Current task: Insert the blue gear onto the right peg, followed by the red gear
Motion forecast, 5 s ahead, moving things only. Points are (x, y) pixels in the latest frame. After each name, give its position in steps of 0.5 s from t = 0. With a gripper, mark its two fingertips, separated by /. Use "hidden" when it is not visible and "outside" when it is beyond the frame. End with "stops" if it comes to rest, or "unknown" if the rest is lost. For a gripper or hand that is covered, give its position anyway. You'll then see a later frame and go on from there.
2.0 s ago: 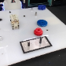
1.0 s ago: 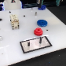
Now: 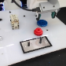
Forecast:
large blue gear: (42, 23) (42, 23) (44, 23) (46, 22) (49, 19) (48, 20) (47, 24) (45, 30) (43, 36) (42, 38) (42, 37)
robot gripper: (39, 20)/(53, 18) (38, 25)/(51, 22) (39, 25)/(50, 23) (41, 24)/(51, 22) (43, 22)/(54, 20) (43, 23)/(54, 20) (41, 27)/(53, 25) (39, 33)/(51, 31) (37, 39)/(50, 36) (36, 41)/(49, 38) (35, 40)/(49, 38)

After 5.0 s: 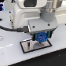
large blue gear: (42, 37) (42, 37) (43, 35) (42, 37) (41, 39) (41, 41) (41, 42) stops
robot gripper: (35, 40)/(49, 38) (35, 40)/(49, 38) (36, 39)/(50, 36) (36, 40)/(49, 38) (35, 42)/(48, 40) (35, 45)/(48, 42) (35, 42)/(50, 39) (35, 38)/(51, 35) (34, 34)/(53, 31) (33, 32)/(51, 29) (31, 33)/(48, 30)

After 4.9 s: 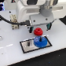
small red gear: (38, 32) (38, 32) (38, 32) (39, 32) (40, 31) (43, 27) (46, 26) (47, 29) (46, 34) (44, 37) (44, 37)
robot gripper: (32, 32)/(49, 29) (31, 35)/(48, 32) (31, 35)/(47, 32) (33, 35)/(46, 33) (37, 34)/(44, 32) (39, 30)/(48, 28) (42, 29)/(51, 27) (43, 34)/(53, 31) (41, 38)/(51, 36) (40, 41)/(50, 39) (39, 41)/(49, 38)

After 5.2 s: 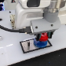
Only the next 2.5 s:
small red gear: (44, 37) (43, 38) (42, 40) (42, 40) (41, 40) (41, 41)
robot gripper: (39, 40)/(49, 38) (38, 42)/(48, 39) (38, 43)/(47, 41) (37, 43)/(47, 41) (36, 44)/(48, 41) (33, 45)/(50, 42)

